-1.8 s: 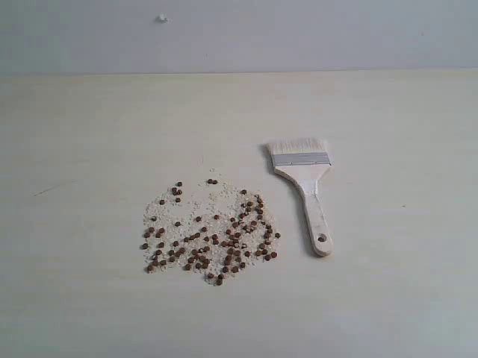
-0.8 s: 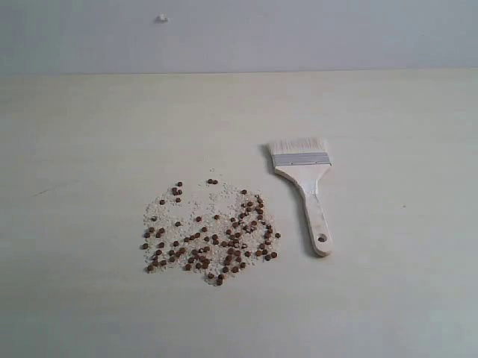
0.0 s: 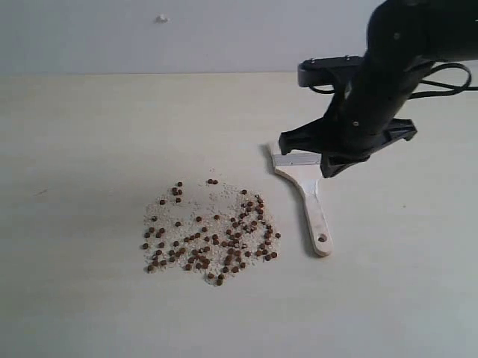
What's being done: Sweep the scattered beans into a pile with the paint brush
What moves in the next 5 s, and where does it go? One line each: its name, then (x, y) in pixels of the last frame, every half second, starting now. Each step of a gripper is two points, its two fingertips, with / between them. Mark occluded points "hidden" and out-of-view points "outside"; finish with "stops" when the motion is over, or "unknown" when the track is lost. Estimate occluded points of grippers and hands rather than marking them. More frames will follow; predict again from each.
white paint brush: (305, 188) (305, 188) (305, 188) (305, 188) (304, 188) (303, 186) (307, 184) (316, 158) (323, 132) (322, 116) (314, 113)
robot's left gripper: outside outside outside outside outside outside outside outside outside outside (234, 65)/(247, 150)
robot's right gripper: (326, 172)/(327, 171) (290, 189)/(321, 186) (292, 187)/(323, 184) (291, 184)/(322, 182) (293, 199)/(322, 197) (294, 196)/(317, 195) (299, 195)/(320, 193) (310, 166)/(332, 163) (321, 152)/(343, 145) (304, 114)/(327, 107) (310, 122)/(333, 114)

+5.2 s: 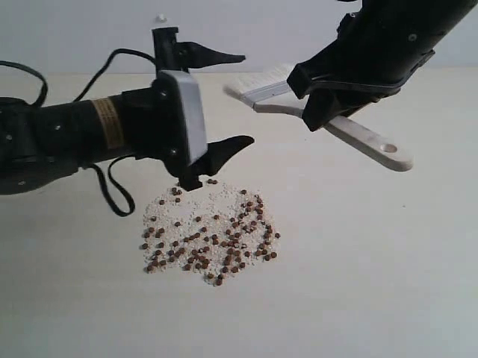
white paint brush: (311, 113) (311, 113) (308, 112) (285, 97) (249, 74) (213, 51) (190, 46) (169, 45) (181, 51) (191, 51) (202, 52)
robot's left gripper: (297, 79)/(298, 162) (328, 110)/(320, 150) (347, 107)/(344, 120) (343, 106)/(341, 119) (297, 112)/(300, 124) (275, 89)/(279, 98) (232, 71)/(234, 77) (210, 70)/(212, 76) (237, 82)/(238, 88) (253, 89)/(255, 96) (264, 89)/(265, 97)
robot's right gripper: (305, 123)/(327, 116) (305, 125)/(327, 118) (302, 124)/(324, 117) (291, 100)/(331, 87) outside (337, 3)/outside (256, 31)/(282, 7) outside (189, 13)/outside (185, 20)/(199, 4) (189, 31)/(194, 24)

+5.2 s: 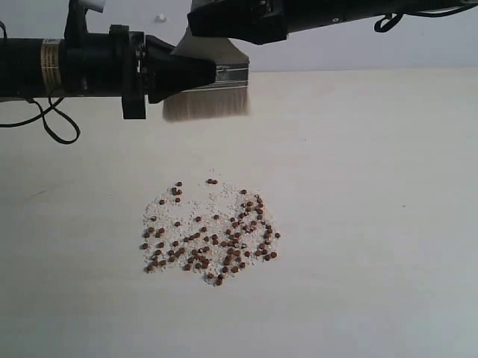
white paint brush: (206, 52) (208, 48) (210, 45) (216, 43) (222, 41) (288, 6) (315, 28) (342, 49) (330, 62) (368, 75) (399, 89)
robot's left gripper: (265, 86)/(266, 94) (266, 81)/(268, 89) (269, 82)/(271, 89) (270, 77)/(272, 84) (267, 61)/(275, 102) (227, 69)/(230, 82) (182, 84)/(182, 84) outside outside outside outside
robot's right gripper: (188, 26)/(193, 19) (186, 19)/(190, 13) (179, 3)/outside (183, 9)/(187, 5) (188, 7)/(192, 4) outside outside (317, 4)/(330, 1) (272, 7)/(286, 2) (343, 27)/(358, 20) (426, 75)/(443, 68)

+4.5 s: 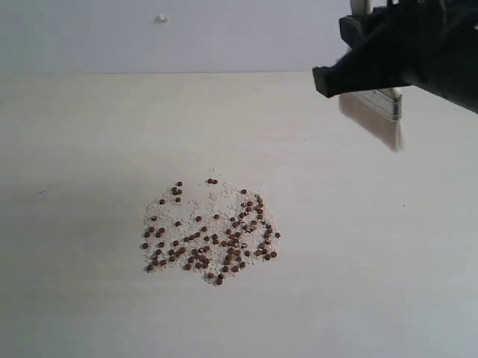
white paint brush: (368, 75) (399, 89) (426, 100) (442, 86) (443, 79) (382, 123) (320, 167) (293, 173) (266, 164) (257, 153) (292, 169)
robot's right gripper: (343, 27)/(358, 20) (426, 75)/(443, 68) (395, 81)/(411, 72) outside (419, 36)/(434, 30) (324, 104)/(336, 98) (305, 152)/(316, 147) (284, 163)/(296, 161) (250, 150)/(262, 148) (238, 129)/(250, 127) (298, 162)/(311, 159)

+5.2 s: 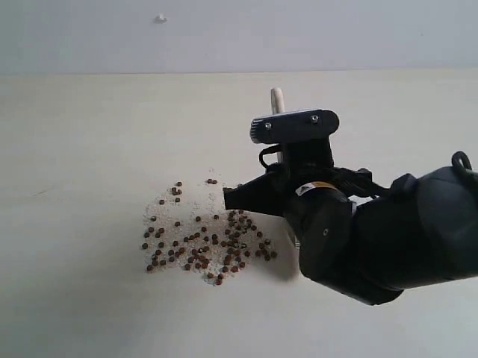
white paint brush: (286, 189) (249, 181) (263, 117) (220, 149) (177, 182) (181, 236) (193, 249) (209, 229) (216, 196) (205, 164) (140, 175)
robot's right gripper: (274, 172)/(286, 171) (238, 163)/(249, 163) (242, 109)/(254, 106) (167, 166)/(177, 155) (140, 210)/(147, 194) (147, 236)/(149, 222) (165, 260)/(167, 248) (186, 222)/(190, 214) (194, 188)/(200, 183) (178, 172)/(183, 167) (99, 157)/(113, 154)

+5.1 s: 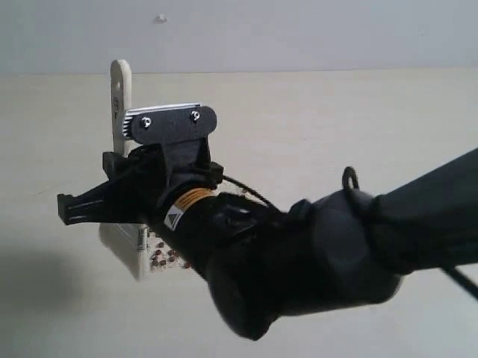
white paint brush: (124, 179) (138, 201) (164, 198) (165, 183) (126, 171) (109, 178) (130, 168) (148, 174) (174, 172) (194, 138) (213, 97)
brown beans and white grains: (201, 226) (201, 226) (204, 226) (205, 225) (205, 225) (205, 225) (206, 225) (207, 225) (212, 225) stops
robot's right gripper: (103, 161)/(117, 158) (122, 187)/(136, 185) (155, 183)/(168, 181) (165, 165)/(178, 163) (103, 153)/(118, 153) (98, 154)/(112, 154) (128, 142)/(141, 143) (140, 153)/(152, 154) (170, 158)/(182, 160) (165, 149)/(178, 150) (190, 93)/(200, 84)

